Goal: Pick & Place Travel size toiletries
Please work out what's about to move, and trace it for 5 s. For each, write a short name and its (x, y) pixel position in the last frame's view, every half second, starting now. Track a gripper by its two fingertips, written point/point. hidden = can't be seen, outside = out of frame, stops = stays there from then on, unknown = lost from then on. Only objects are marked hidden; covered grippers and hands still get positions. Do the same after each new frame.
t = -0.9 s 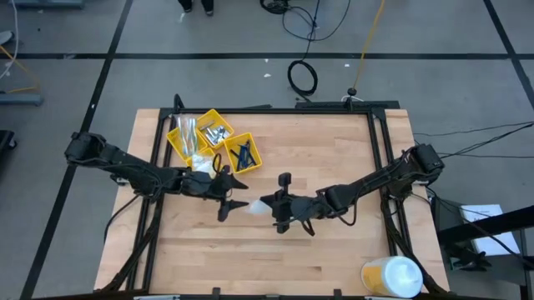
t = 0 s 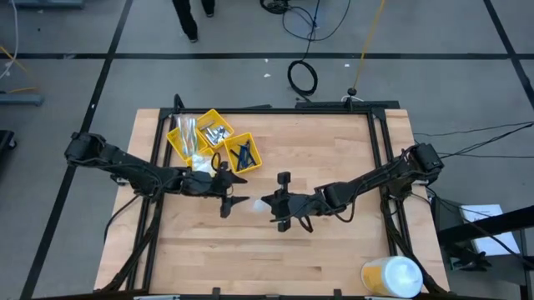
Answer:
small white toiletry bottle: (260, 206) (259, 201) (258, 197) (255, 196) (234, 180) (217, 172) (211, 176) (214, 178) stops
robot's left gripper: (248, 183)/(250, 198) (250, 188)/(250, 203) (250, 188)/(250, 203) (249, 191)/(249, 200) (240, 181)/(240, 181) (206, 168)/(206, 168) (207, 175)/(207, 175) (212, 173)/(217, 181) (202, 180)/(196, 198) (209, 189)/(204, 205) (206, 185)/(202, 201)
robot's right gripper: (261, 198)/(261, 198) (260, 191)/(260, 191) (258, 190)/(258, 190) (257, 190)/(257, 190) (260, 193)/(260, 191) (262, 199)/(263, 188) (262, 199)/(263, 188) (270, 201)/(272, 189) (324, 196)/(325, 184) (335, 206)/(332, 194) (342, 210)/(336, 199)

